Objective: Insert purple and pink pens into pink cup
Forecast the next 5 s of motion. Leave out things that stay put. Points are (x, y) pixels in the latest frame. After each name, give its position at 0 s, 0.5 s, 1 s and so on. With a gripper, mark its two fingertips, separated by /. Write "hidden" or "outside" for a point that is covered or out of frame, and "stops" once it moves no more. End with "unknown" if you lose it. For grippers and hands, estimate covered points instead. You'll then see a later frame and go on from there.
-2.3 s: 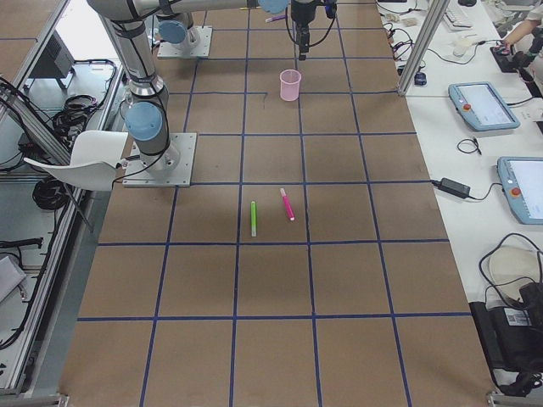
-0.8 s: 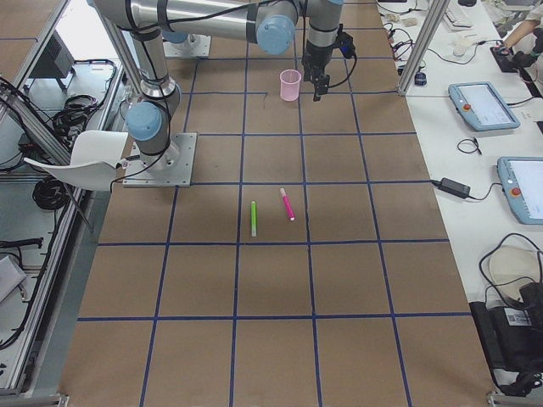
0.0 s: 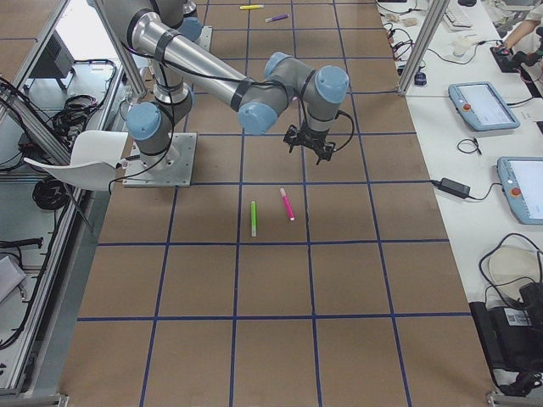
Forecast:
pink pen: (287, 204) (287, 204) (287, 204) (287, 204) (287, 204) (287, 204) (288, 203) (289, 202) (292, 199) (301, 185) (313, 151)
purple pen: (277, 18) (277, 18) (277, 18) (277, 18) (277, 18) (277, 18) (278, 17) (279, 16) (282, 11) (288, 2) hidden
robot's left gripper: outside outside outside/(292, 4) (283, 7)/(291, 15) (282, 11)/(289, 19) (282, 15)/(287, 20) (283, 17)/(286, 20) (284, 18)/(285, 19) (289, 10)/(290, 12) outside outside
robot's right gripper: (292, 151)/(317, 162) (281, 173)/(307, 172) (279, 195)/(302, 190) (280, 205)/(302, 200) (279, 208)/(301, 203) (282, 214)/(305, 208) (282, 214)/(302, 209) (290, 214)/(297, 212) (295, 212)/(299, 211) (303, 199)/(308, 198) (313, 160)/(318, 158)

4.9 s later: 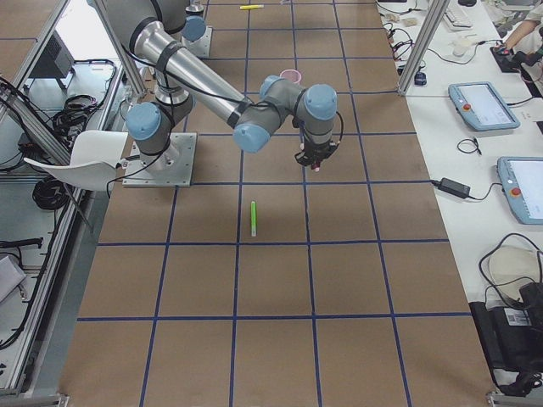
pink pen: (314, 155) (305, 121) (295, 87) (289, 64) (289, 71) (290, 78) (290, 84) hidden hidden hidden hidden
purple pen: hidden hidden hidden hidden hidden hidden hidden (309, 4) (307, 18) (306, 33) (304, 49)
robot's left gripper: outside outside outside outside outside outside outside outside/(318, 1) (322, 12)/(323, 13) (319, 29)/(321, 30) (312, 42)/(314, 43)
robot's right gripper: (312, 167)/(317, 165) (310, 115)/(315, 114) (294, 77)/(298, 76) (285, 70)/(289, 69) (287, 76)/(292, 75) (291, 79)/(295, 78) (287, 74)/(303, 69) (291, 64)/(312, 55) (297, 64)/(320, 58) (294, 66)/(315, 66) (281, 56)/(294, 66)

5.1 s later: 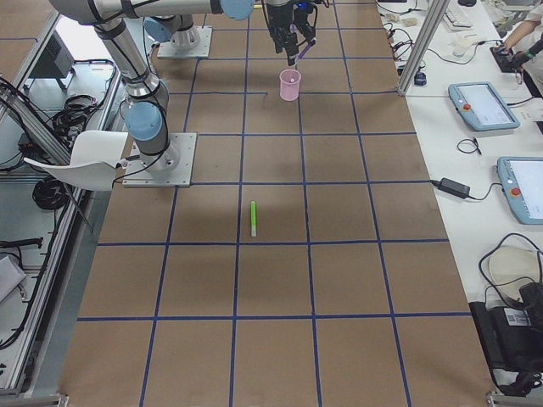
purple pen: (304, 51) (299, 59) (295, 66) (295, 68) (294, 73) (293, 80) stops
robot's left gripper: (311, 43)/(314, 45) (307, 51)/(309, 53) (304, 56)/(306, 58) (302, 58)/(304, 61) (299, 53)/(307, 62) (299, 50)/(308, 61) (308, 36)/(313, 49) (307, 11)/(308, 24) outside/(301, 5) outside outside
robot's right gripper: (280, 53)/(292, 65) (276, 49)/(280, 63) (284, 46)/(286, 61) (286, 50)/(288, 65) (286, 52)/(288, 67) (286, 52)/(288, 67) (289, 54)/(291, 69) (291, 50)/(294, 65) stops

